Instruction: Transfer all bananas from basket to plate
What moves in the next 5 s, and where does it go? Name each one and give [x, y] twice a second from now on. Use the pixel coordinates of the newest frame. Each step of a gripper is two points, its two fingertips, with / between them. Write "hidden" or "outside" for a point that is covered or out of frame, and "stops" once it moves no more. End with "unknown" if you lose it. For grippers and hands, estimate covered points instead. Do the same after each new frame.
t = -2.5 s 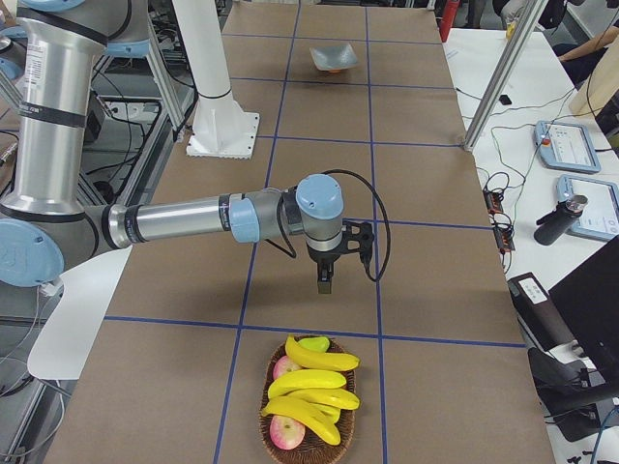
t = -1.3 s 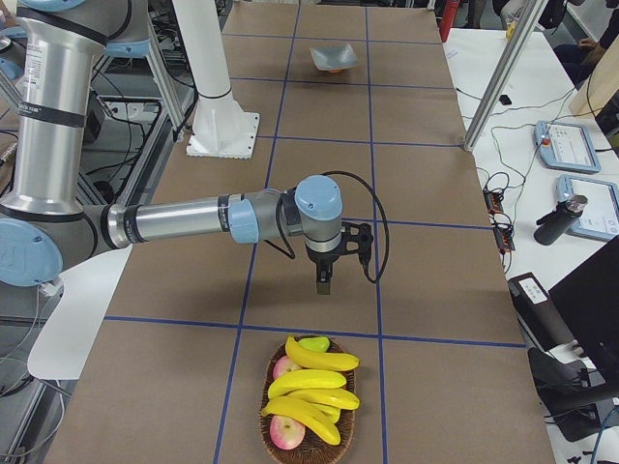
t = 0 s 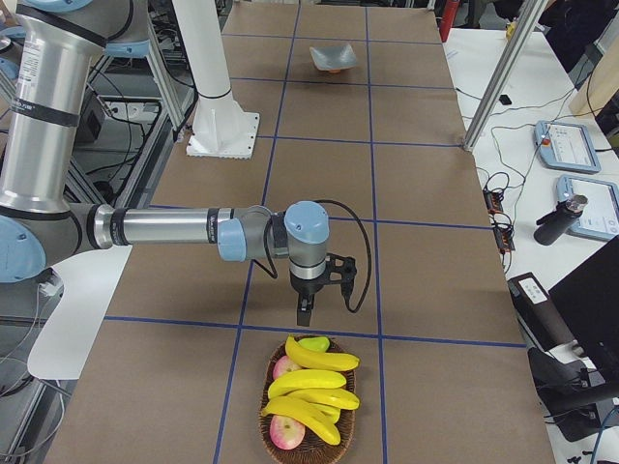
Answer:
curved yellow banana: [320, 358] [320, 358] [320, 358] [320, 358] [320, 358] [320, 358] [320, 357] [322, 355] [332, 336] [352, 299] [372, 262]
robot's right gripper: [312, 287]/[307, 318] [309, 305]/[301, 334] [312, 321]/[300, 349] [311, 334]/[296, 360] [312, 341]/[297, 365] [314, 341]/[300, 364] [312, 343]/[299, 364] [310, 347]/[301, 363] [312, 342]/[305, 355] [317, 328]/[311, 341] [346, 284]/[342, 298]

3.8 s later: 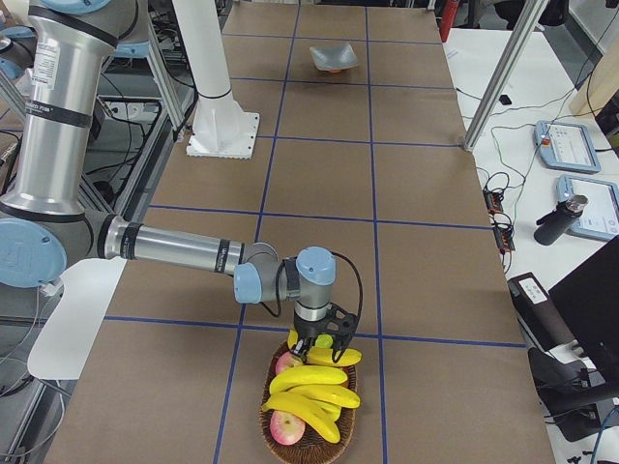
curved yellow banana: [323, 354] [343, 317] [362, 280] [382, 243] [381, 199] [379, 155] [371, 128] [362, 112] [358, 104] [355, 97] [354, 93]
robot's left gripper: outside outside outside outside [368, 13]/[367, 18] [370, 44]/[370, 45] [369, 55]/[372, 52] [357, 73]/[363, 66] [353, 77]/[359, 65] [353, 84]/[359, 70] [352, 89]/[358, 75]
robot's right gripper: [310, 347]/[303, 359] [314, 336]/[307, 349] [330, 310]/[324, 324] [365, 248]/[362, 260] [377, 181]/[374, 192] [367, 143]/[365, 154] [353, 118]/[351, 129] [341, 100]/[340, 111] [341, 97]/[338, 108] [338, 90]/[334, 101] [334, 86]/[330, 97]

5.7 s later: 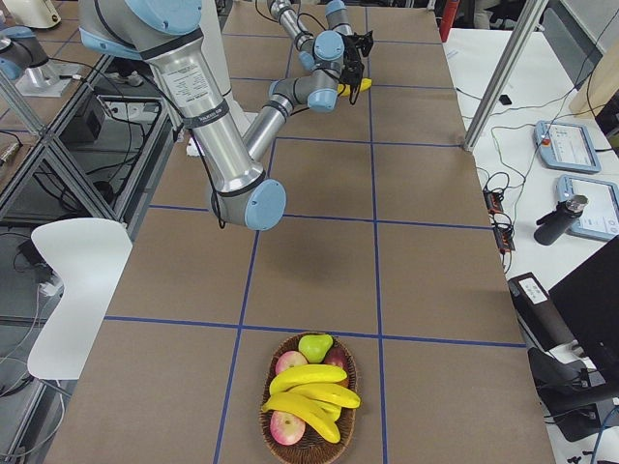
curved yellow banana: [352, 87] [352, 87] [351, 87] [351, 85] [350, 76] [345, 61] [340, 48] [339, 49] [337, 49] [338, 52] [339, 57]
robot's left gripper: [352, 92]/[358, 80] [352, 94]/[357, 82] [353, 92]/[356, 86] [352, 92]/[355, 86] [355, 83]/[358, 79] [356, 63]/[357, 62] [347, 49]/[348, 49] stops
robot's right gripper: [334, 82]/[330, 93] [333, 83]/[330, 93] [333, 83]/[329, 94] [336, 72]/[329, 96] [351, 89]/[342, 113] [363, 119]/[354, 142] [366, 133]/[357, 156] [367, 137]/[357, 160] stops

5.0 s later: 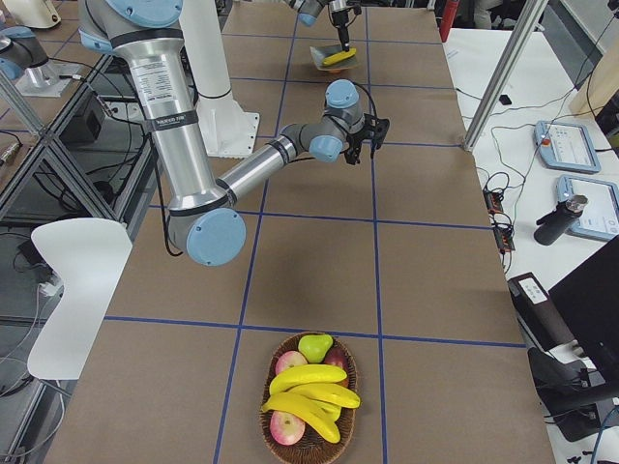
straighter yellow banana: [308, 375] [308, 375] [308, 375] [308, 375] [308, 375] [308, 375] [308, 375] [310, 373] [318, 368] [326, 363] [351, 312]
robot's left gripper: [344, 49]/[346, 50] [351, 36]/[352, 38] [358, 25]/[356, 31] [360, 24]/[357, 32] stops
robot's right gripper: [368, 140]/[358, 162] [375, 174]/[368, 198] [355, 245]/[351, 274] [316, 301]/[316, 331] [303, 336]/[307, 367] [298, 348]/[302, 380] [296, 356]/[300, 384] [295, 361]/[299, 385] [299, 374]/[303, 388] [311, 367]/[314, 381] [337, 331]/[339, 345]

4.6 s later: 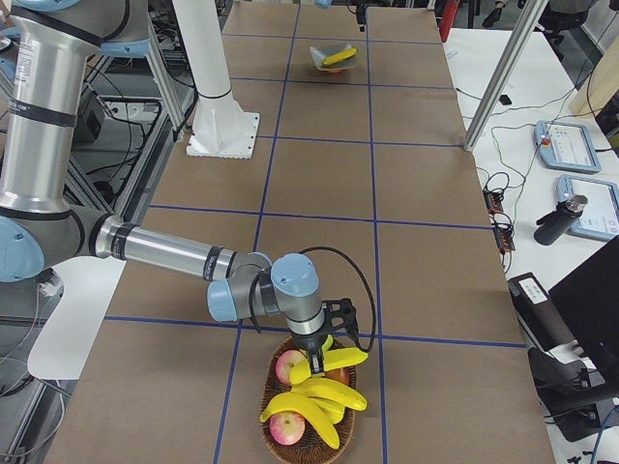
straighter yellow banana: [328, 362] [357, 300] [384, 239] [375, 189] [367, 140] [357, 108] [350, 93] [352, 90] [355, 86] stops
robot's left gripper: [363, 24]/[361, 30] [363, 24]/[362, 30] [376, 27]/[377, 32] [386, 43]/[389, 45] [380, 56]/[384, 54] [368, 68]/[372, 62] [361, 77]/[364, 70] [357, 84]/[359, 77] [355, 87]/[357, 80] [355, 88]/[356, 84] [355, 88]/[356, 86]
robot's right gripper: [315, 362]/[318, 376] [343, 320]/[345, 334] [373, 243]/[372, 256] [378, 163]/[376, 174] [355, 120]/[354, 130] [343, 103]/[343, 113] [337, 91]/[338, 100] [338, 85]/[338, 95] [342, 83]/[342, 93] stops

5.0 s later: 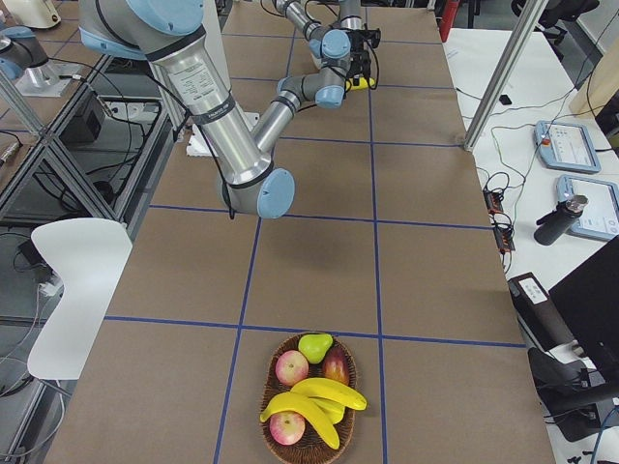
straighter yellow banana: [356, 84] [355, 71] [355, 57] [349, 47] [340, 44] [331, 44] [333, 47] [335, 50] stops
robot's left gripper: [355, 88]/[356, 86] [355, 77]/[357, 75] [359, 59]/[362, 59] [356, 43]/[360, 44] [347, 38]/[351, 42] [341, 39]/[346, 42] [337, 42]/[342, 46] [333, 40]/[342, 48] [335, 37]/[346, 46] [346, 38]/[357, 46] [352, 42]/[363, 48]
robot's right gripper: [340, 79]/[342, 94] [341, 94]/[342, 118] [351, 115]/[351, 139] [357, 124]/[355, 148] [359, 130]/[357, 153] [358, 131]/[356, 154] [357, 134]/[355, 157] [357, 134]/[355, 158] [358, 134]/[356, 158] [366, 148]/[363, 172] [382, 191]/[379, 218]

